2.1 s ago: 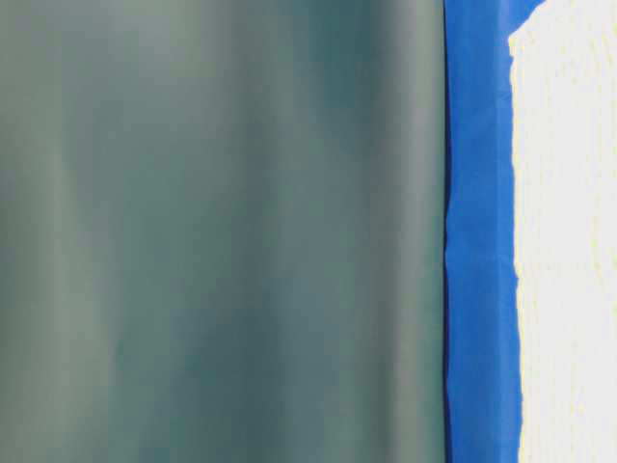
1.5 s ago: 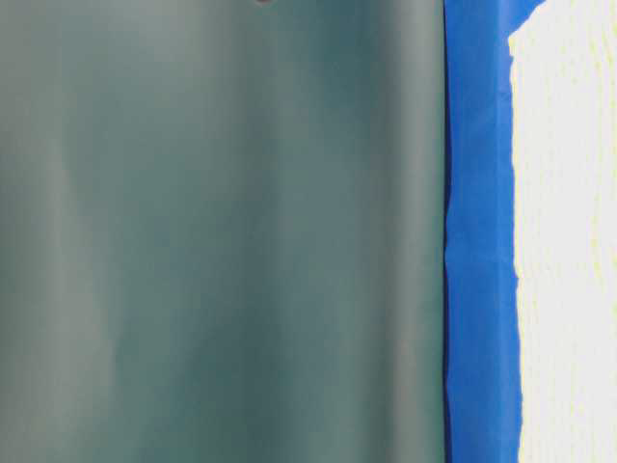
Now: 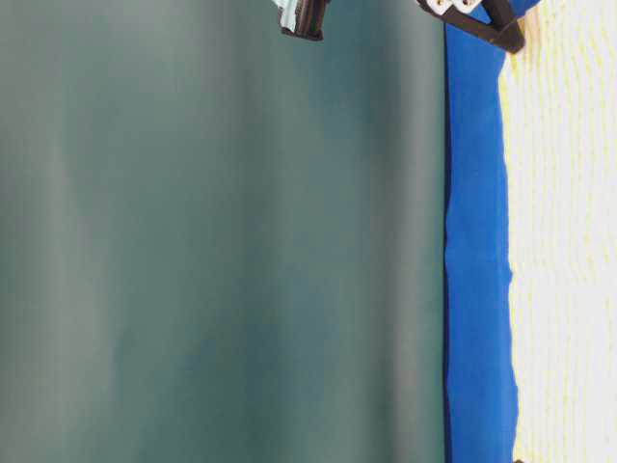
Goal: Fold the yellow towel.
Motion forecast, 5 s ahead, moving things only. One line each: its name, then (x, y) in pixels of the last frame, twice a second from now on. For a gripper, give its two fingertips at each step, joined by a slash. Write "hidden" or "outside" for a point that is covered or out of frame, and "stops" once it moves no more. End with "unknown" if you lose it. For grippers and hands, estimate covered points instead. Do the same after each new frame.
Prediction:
yellow checked towel: (571, 236) (562, 236) (561, 233) (569, 225) (581, 217) (594, 218) (604, 233) (606, 236) (606, 236) (603, 236) (598, 236)
right gripper: (519, 49)/(522, 45) (490, 52)/(493, 48) (472, 53)/(476, 49) outside outside outside outside outside outside outside outside
left gripper: (518, 461)/(522, 461) (480, 461)/(483, 461) (457, 461)/(461, 461) outside outside outside outside outside outside outside outside

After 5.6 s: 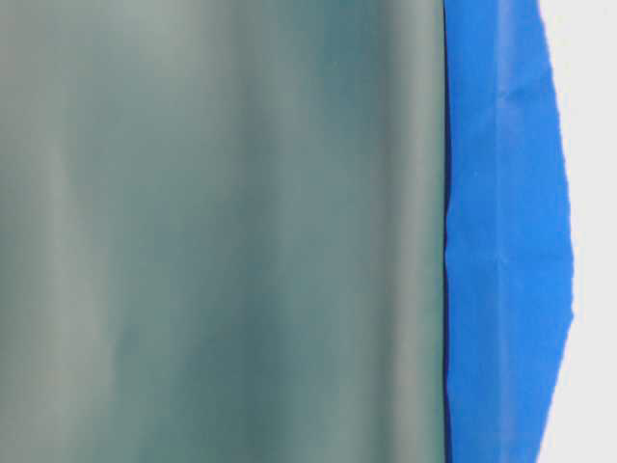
yellow checked towel: (593, 236) (549, 236) (532, 250) (519, 288) (511, 261) (511, 191) (511, 120) (522, 133) (541, 198) (542, 222) (551, 245)
right gripper: outside outside (412, 57)/(417, 52) (377, 131)/(381, 126) (364, 147)/(369, 142) (369, 132)/(373, 127) (373, 117)/(377, 112) (367, 174)/(372, 169) (390, 238)/(395, 233) (408, 254)/(413, 249) (413, 267)/(422, 261)
left gripper: outside outside outside (469, 421)/(458, 409) (488, 330)/(476, 321) (519, 180)/(506, 175) (550, 31)/(537, 30) (604, 38)/(602, 29) (615, 216)/(615, 205) (615, 270)/(615, 258) (615, 319)/(610, 292)

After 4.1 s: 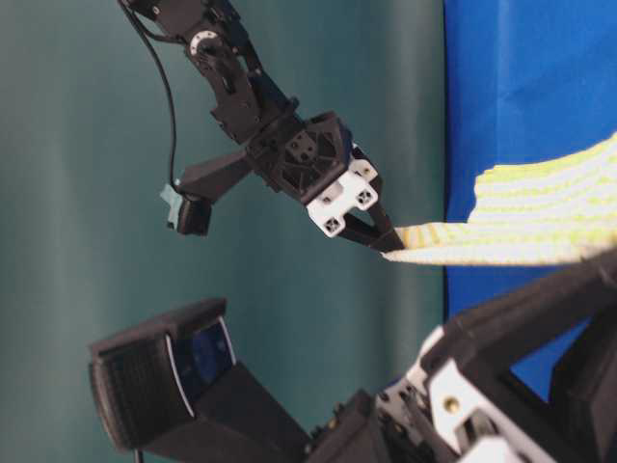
yellow checked towel: (545, 214) (542, 224) (554, 250) (554, 253) (554, 255) (554, 255) (554, 255) (554, 255) (553, 255) (540, 256) (542, 256)
right gripper: (396, 252)/(402, 247) (412, 255)/(416, 250) (414, 271)/(423, 264) (370, 206)/(380, 200) (350, 168)/(360, 161) (394, 181)/(404, 173) (472, 197)/(479, 190) (500, 205)/(506, 199) (495, 195)/(498, 191) (462, 199)/(467, 194) (457, 198)/(462, 193)
left gripper: (615, 262)/(615, 251) (615, 272)/(615, 260) (615, 332)/(607, 300) (464, 376)/(447, 346) (373, 387)/(354, 364) (413, 345)/(401, 336) (478, 313)/(469, 308) (500, 307)/(494, 302) (496, 301)/(492, 297) (459, 307)/(453, 303) (467, 313)/(462, 309)

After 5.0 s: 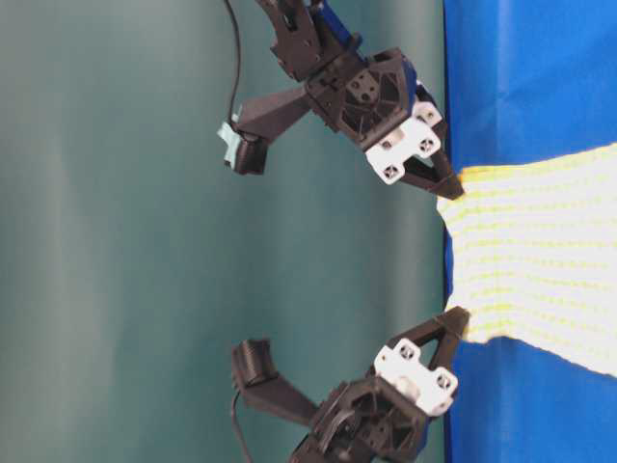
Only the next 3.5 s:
yellow checked towel: (542, 256) (558, 260) (578, 258) (593, 253) stops
right gripper: (457, 198)/(462, 193) (501, 184)/(507, 178) (551, 172)/(559, 165) (594, 163)/(601, 153) (615, 151)/(615, 138) (615, 157)/(615, 138) (470, 139)/(484, 103) outside
left gripper: (468, 313)/(462, 309) (521, 340)/(512, 333) (579, 369)/(572, 361) (615, 387)/(615, 379) (615, 393)/(615, 381) (615, 393)/(615, 378) (539, 428)/(530, 412) outside

